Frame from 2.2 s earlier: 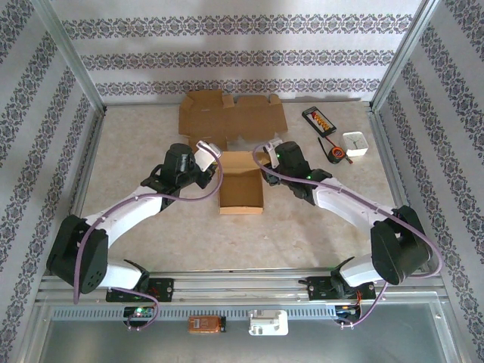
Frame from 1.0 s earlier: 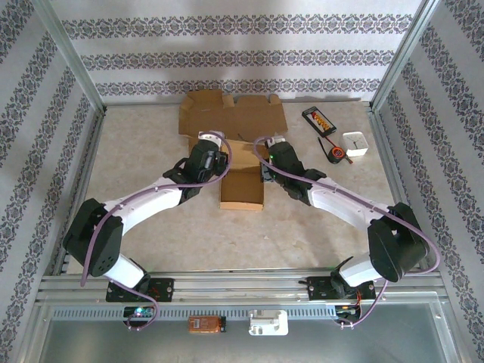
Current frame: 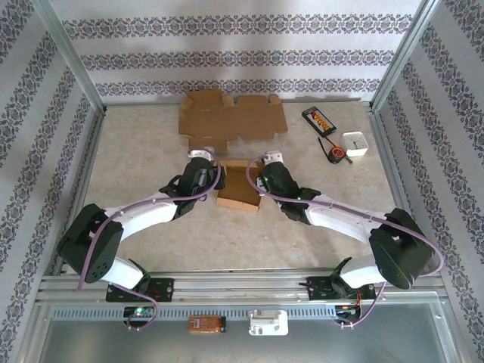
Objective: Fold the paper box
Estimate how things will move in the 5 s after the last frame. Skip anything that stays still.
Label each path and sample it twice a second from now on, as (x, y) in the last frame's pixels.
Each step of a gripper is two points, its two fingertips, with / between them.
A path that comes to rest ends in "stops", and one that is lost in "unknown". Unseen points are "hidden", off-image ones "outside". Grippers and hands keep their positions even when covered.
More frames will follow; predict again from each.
robot's left gripper: (221, 171)/(223, 170) (222, 175)/(224, 175) (224, 176)/(225, 176) (220, 184)/(224, 184) (213, 192)/(225, 192) (195, 167)/(213, 165) (204, 173)/(219, 166) (221, 181)/(229, 175) (217, 192)/(225, 186) (211, 182)/(223, 176) (212, 200)/(223, 196)
robot's right gripper: (262, 173)/(263, 173) (265, 171)/(267, 171) (263, 169)/(265, 168) (264, 183)/(269, 183) (262, 193)/(277, 191) (276, 152)/(292, 154) (259, 159)/(271, 164) (254, 173)/(263, 177) (254, 187)/(265, 191) (253, 176)/(268, 180) (253, 193)/(270, 197)

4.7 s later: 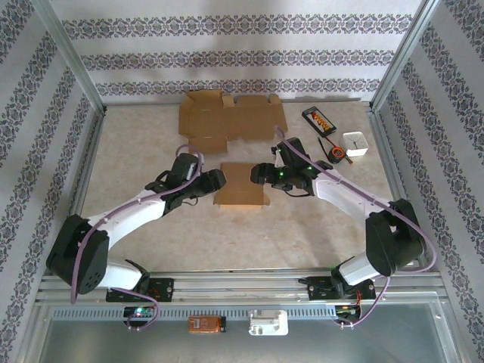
folded brown cardboard box: (242, 186) (241, 191) (241, 191) (241, 191) (244, 188) (245, 187) (243, 185) (237, 180) (230, 173) (225, 168) (228, 168)
robot's left gripper: (211, 185)/(224, 179) (214, 200)/(223, 197) (207, 182)/(222, 178) (208, 182)/(226, 177) (214, 187)/(229, 179) (224, 185)/(235, 176) (229, 182)/(236, 177) (217, 174)/(225, 169) (207, 167)/(214, 159) stops
robot's right gripper: (253, 177)/(270, 181) (253, 195)/(269, 198) (257, 175)/(271, 178) (262, 186)/(267, 187) (265, 185)/(266, 186) (267, 185)/(269, 186) (268, 183)/(273, 186) (240, 183)/(257, 167) (222, 212)/(226, 185) (224, 186)/(230, 166) (223, 177)/(227, 167)

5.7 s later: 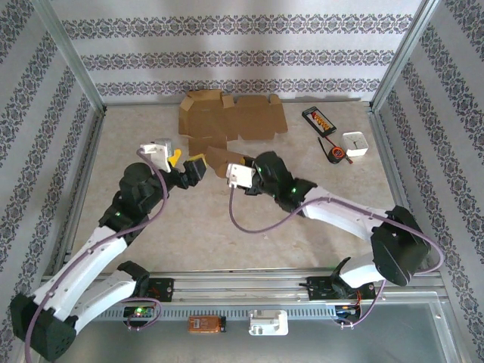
folded brown cardboard box: (231, 168) (240, 189) (237, 198) (235, 200) (235, 200) (235, 200) (234, 200) (233, 199) stops
robot's left gripper: (182, 152)/(203, 156) (190, 180)/(204, 209) (192, 186)/(202, 218) (193, 186)/(204, 217) (187, 176)/(210, 187) (190, 181)/(211, 190) (198, 188)/(213, 194) (200, 190)/(205, 191) (206, 189)/(206, 189) stops
robot's right gripper: (238, 176)/(241, 165) (241, 193)/(241, 182) (239, 203)/(238, 189) (234, 193)/(234, 173) (256, 181)/(270, 172) (261, 185)/(268, 182) (258, 188)/(261, 186) (258, 186)/(259, 185) stops

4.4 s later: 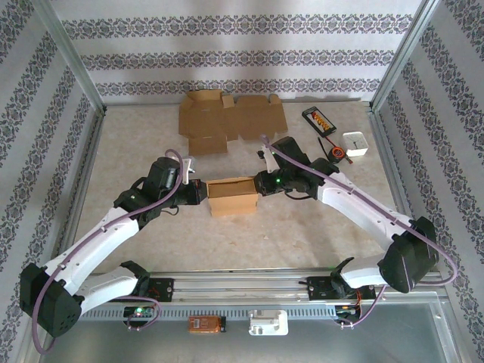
robot's left gripper: (208, 189)/(208, 189) (208, 189)/(208, 189) (205, 188)/(205, 188) (205, 188)/(205, 188) (205, 187)/(205, 187) (204, 188)/(204, 188) (203, 189)/(203, 189) (203, 194)/(203, 194) (195, 192)/(204, 192) (198, 189)/(206, 187) (203, 187)/(206, 186)

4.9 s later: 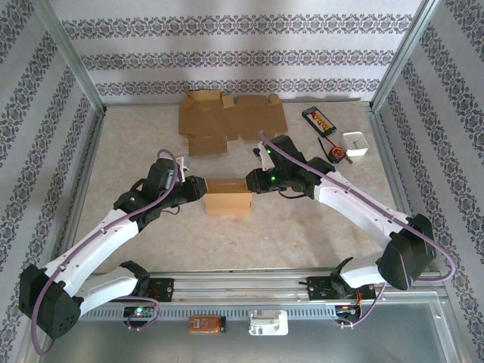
folded brown cardboard box: (228, 197) (227, 196) (228, 196) (226, 197) (227, 199) (232, 214) (245, 225) (267, 202) (289, 180) (302, 164) (299, 167)
robot's left gripper: (203, 186)/(206, 185) (196, 192)/(204, 191) (199, 188)/(204, 187) (196, 196)/(204, 194) (194, 193)/(210, 190) (206, 213)/(215, 211) (203, 224)/(221, 222) (227, 229)/(239, 227) (275, 175)/(286, 174) (281, 161)/(297, 161) (252, 150)/(272, 149)
robot's right gripper: (247, 184)/(252, 183) (247, 188)/(254, 187) (249, 178)/(256, 178) (248, 187)/(254, 186) (240, 180)/(252, 179) (249, 205)/(257, 204) (250, 222)/(267, 221) (258, 225)/(270, 226) (300, 180)/(313, 186) (308, 154)/(323, 159) (295, 133)/(318, 140)

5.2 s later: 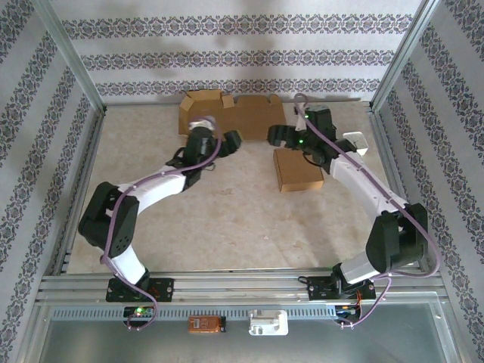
flat brown cardboard box blank: (230, 121) (230, 121) (234, 119) (221, 116) (217, 116) (225, 133) (230, 144) (218, 147) (213, 158) (219, 175) (225, 193)
robot's left gripper: (220, 142)/(238, 136) (176, 143)/(190, 130) (186, 132)/(191, 127) (183, 128)/(183, 128) (167, 105)/(167, 105) (190, 137)/(190, 137) (193, 144)/(193, 144) (183, 141)/(183, 141) (140, 123)/(165, 125) (152, 149)/(171, 145) (168, 165)/(187, 161)
robot's right gripper: (272, 133)/(296, 136) (235, 161)/(258, 154) (244, 163)/(268, 156) (245, 162)/(269, 155) (248, 147)/(270, 140) (246, 133)/(262, 109) (230, 108)/(238, 84) (215, 100)/(215, 100) (244, 97)/(245, 97) (259, 148)/(259, 148) (259, 160)/(260, 160)

